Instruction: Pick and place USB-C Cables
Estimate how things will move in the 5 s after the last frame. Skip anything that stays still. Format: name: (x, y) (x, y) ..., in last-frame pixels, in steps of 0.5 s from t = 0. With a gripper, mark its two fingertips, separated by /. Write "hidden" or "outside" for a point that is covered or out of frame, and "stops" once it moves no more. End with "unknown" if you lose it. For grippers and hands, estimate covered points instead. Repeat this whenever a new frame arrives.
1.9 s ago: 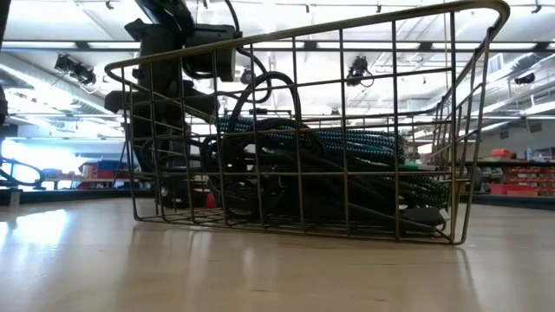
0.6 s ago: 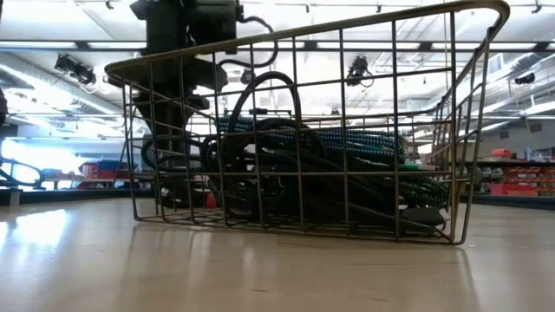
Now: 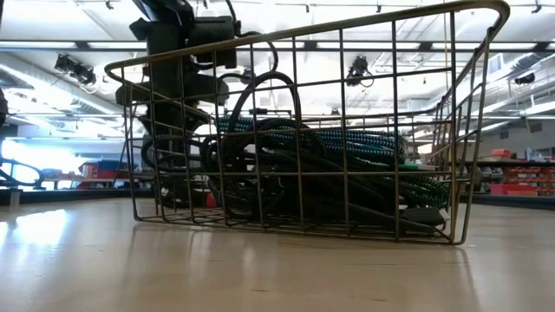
black cable bundle with pink tie: (196, 195) (196, 195) (196, 195) (199, 195) (205, 180) (225, 94) (277, 22) (289, 13) (301, 5) (309, 60) (315, 131)
robot's left gripper: (184, 166)/(176, 166) (185, 166)/(176, 165) (182, 183)/(178, 182) (186, 187)/(180, 187) (190, 177)/(190, 177) (217, 85)/(217, 85) (248, 12)/(248, 12) outside outside (302, 56)/(302, 56) (309, 103)/(309, 103)

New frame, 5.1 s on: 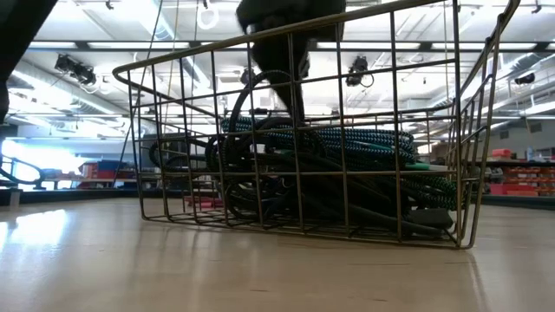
robot's left gripper: (302, 115)/(302, 115) (286, 156)/(286, 156) (310, 109)/(308, 105) (257, 49)/(259, 47) (196, 81)/(198, 81) (192, 135)/(193, 137) (195, 165)/(196, 164) (194, 183)/(187, 184) (208, 184)/(196, 187) (208, 206)/(197, 209) (201, 208)/(199, 209)

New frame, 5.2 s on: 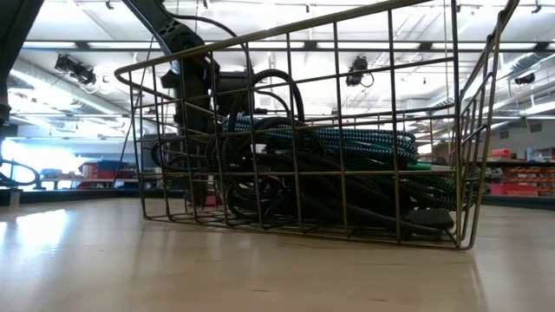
red braided cable bundle: (213, 202) (225, 168) (240, 75) hidden (310, 50) (317, 82) (331, 89) (346, 110) (360, 114) (357, 139) (360, 163)
robot's left gripper: (200, 208)/(199, 209) (200, 183)/(200, 183) (225, 90)/(225, 90) outside (264, 42)/(263, 40) (255, 101)/(253, 100) (260, 112)/(258, 111) (286, 128)/(284, 127) (293, 136)/(291, 136) (286, 160)/(284, 160) (289, 162)/(277, 161)

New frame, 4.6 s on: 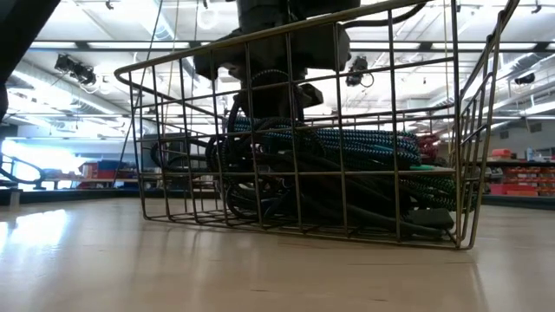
gold wire basket: (315, 138) (315, 138) (315, 138) (315, 138) (315, 138) (315, 138) (317, 137) (322, 136) (334, 136) (307, 124) (279, 97)
red braided cable bundle: (356, 146) (361, 166) (361, 166) (361, 166) (361, 166) (361, 166) (361, 166) hidden hidden hidden hidden
blue braided cable bundle: (320, 141) (325, 141) (325, 141) (325, 141) (325, 141) (325, 141) (326, 141) (328, 139) (344, 140) (323, 126) (300, 99)
green braided cable bundle: (375, 178) (378, 179) (378, 179) (378, 179) (378, 179) (378, 179) (379, 179) (383, 179) (387, 184) (354, 159) (326, 120)
thick black cable bundle: (304, 179) (304, 179) (304, 179) (304, 179) (304, 179) (304, 179) (306, 178) (311, 178) (317, 174) (298, 153) (282, 121)
robot's left gripper: (285, 162)/(282, 162) (289, 159)/(277, 157) (307, 50)/(308, 41) (254, 36)/(256, 28) (244, 32)/(245, 31) (192, 5)/(198, 2) outside stops
robot's right gripper: outside outside outside outside/(397, 8) (401, 28)/(397, 47) (386, 44)/(384, 62) (376, 118)/(371, 129) (385, 160)/(381, 165) (366, 153)/(366, 153) (330, 131)/(330, 131) (322, 102)/(322, 102)

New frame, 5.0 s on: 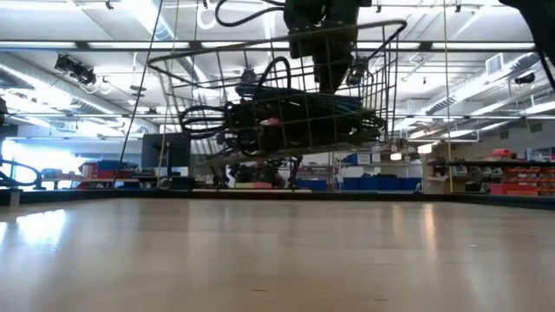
gold wire basket: (279, 97) (265, 101) (279, 139) (290, 148) (298, 153) stops
blue braided cable bundle: (300, 99) (290, 108) (301, 144) (308, 152) (313, 159) stops
green braided cable bundle: (326, 120) (319, 136) (330, 166) (335, 178) (339, 185) (341, 185) stops
thick black cable bundle: (282, 121) (265, 133) (282, 168) (286, 175) (289, 179) stops
robot's right gripper: (322, 102)/(322, 102) (312, 119)/(312, 119) (323, 144)/(323, 144) (329, 157)/(329, 157) (331, 166)/(331, 166) (331, 165)/(331, 165) (332, 165)/(331, 165) (325, 160)/(324, 164) (297, 89)/(295, 95) (328, 27)/(328, 28) outside

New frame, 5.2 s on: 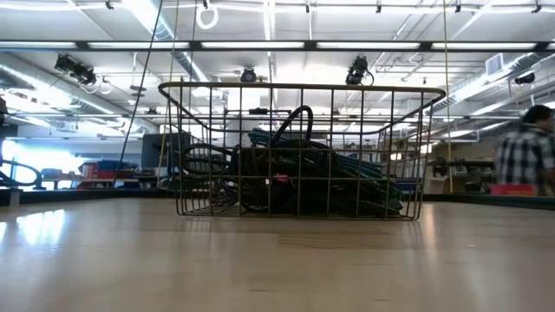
robot's left gripper: outside outside outside outside outside (112, 80)/(112, 80) (156, 73)/(156, 73) (158, 102)/(158, 102) (150, 140)/(150, 140) (156, 142)/(155, 141) (155, 127)/(153, 126)
robot's right gripper: outside outside outside outside outside outside (452, 19)/(452, 19) (442, 85)/(442, 85) (448, 87)/(448, 87) (427, 72)/(426, 74) (441, 61)/(438, 64)

